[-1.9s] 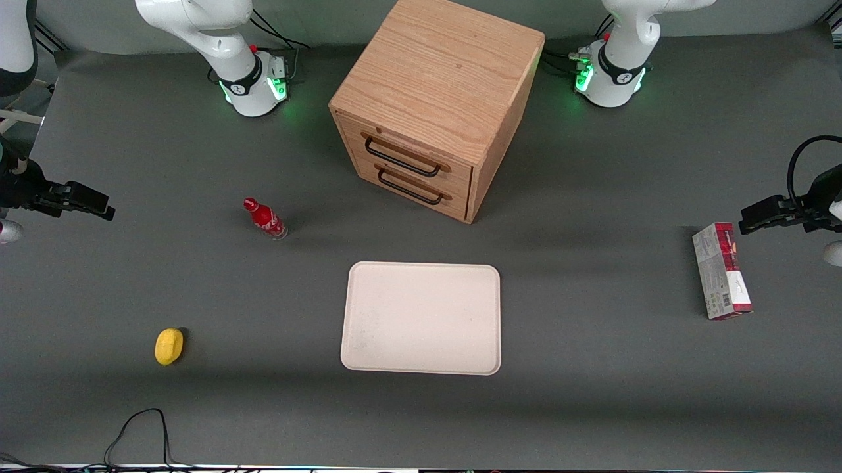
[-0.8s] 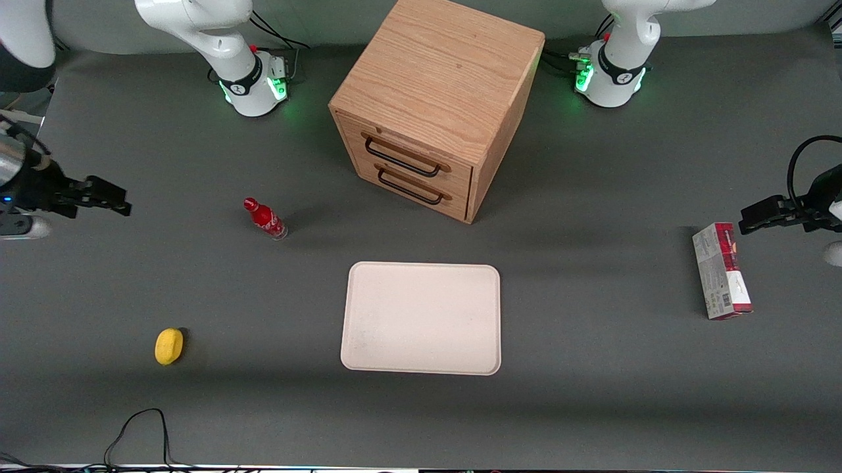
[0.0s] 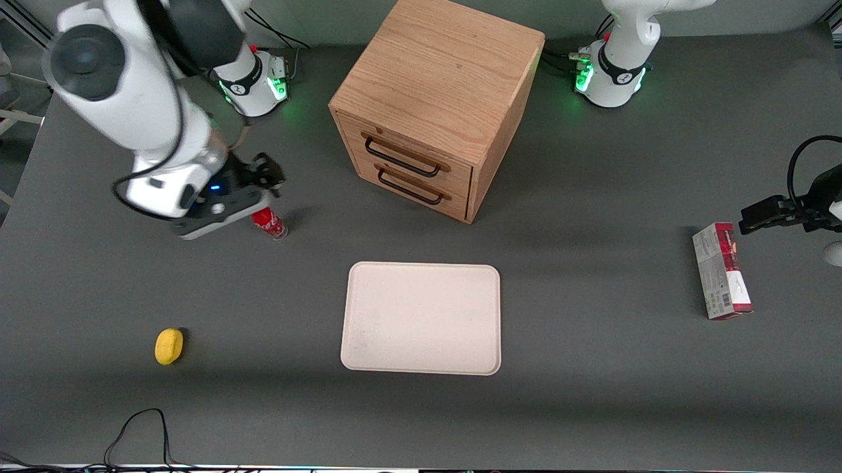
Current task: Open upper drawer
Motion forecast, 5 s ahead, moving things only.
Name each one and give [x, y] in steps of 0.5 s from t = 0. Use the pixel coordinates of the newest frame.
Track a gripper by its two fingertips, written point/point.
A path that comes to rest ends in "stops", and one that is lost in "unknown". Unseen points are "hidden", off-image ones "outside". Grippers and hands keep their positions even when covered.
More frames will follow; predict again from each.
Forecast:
upper wooden drawer with black handle: [429, 108] [429, 108] [429, 108] [429, 108] [429, 108] [429, 108] [429, 108] [429, 108] [429, 108] [428, 110] [419, 126]
gripper: [227, 215]/[275, 195] [317, 191]/[357, 163] [354, 176]/[384, 140] [364, 170]/[390, 131] [369, 175]/[393, 136] [378, 186]/[401, 150] [381, 189]/[403, 154] [381, 195]/[404, 161] [380, 198]/[403, 164] [377, 202]/[400, 169] [368, 221]/[393, 188]

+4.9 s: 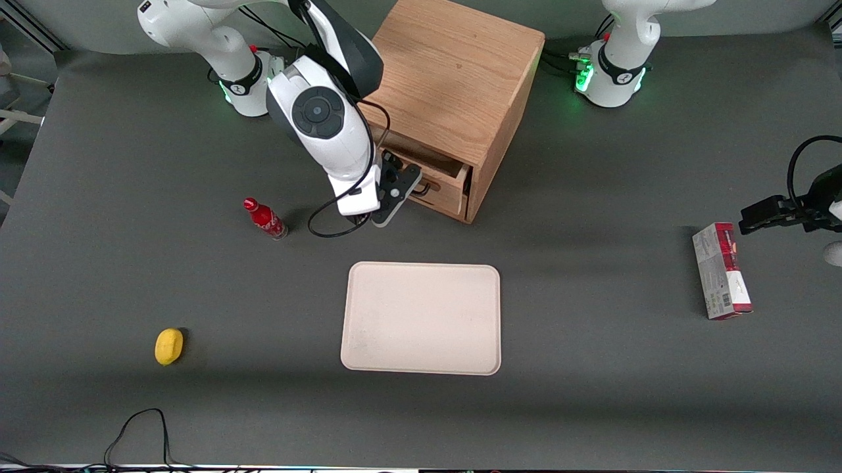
upper wooden drawer with black handle: [421, 122] [410, 142] [401, 161] [392, 178] [386, 189] [382, 195] [378, 203] stops
gripper: [370, 217]/[395, 184] [357, 237]/[385, 206] [343, 254]/[371, 222] [322, 278]/[349, 245] [316, 287]/[345, 253] [318, 293]/[347, 260] [304, 305]/[334, 272] [302, 306]/[333, 274] [301, 307]/[333, 273] [275, 293]/[311, 255] [192, 258]/[240, 227]

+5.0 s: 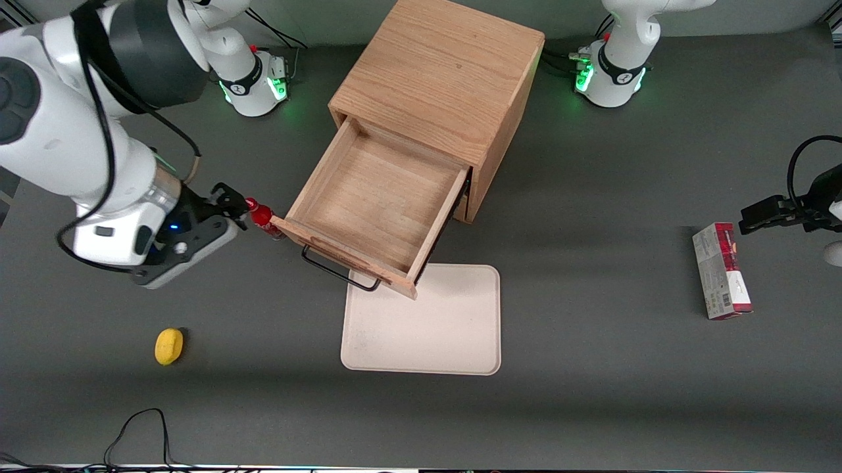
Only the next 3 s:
gripper: [195, 260]/[243, 228] [121, 241]/[177, 223] [57, 222]/[109, 213] stops

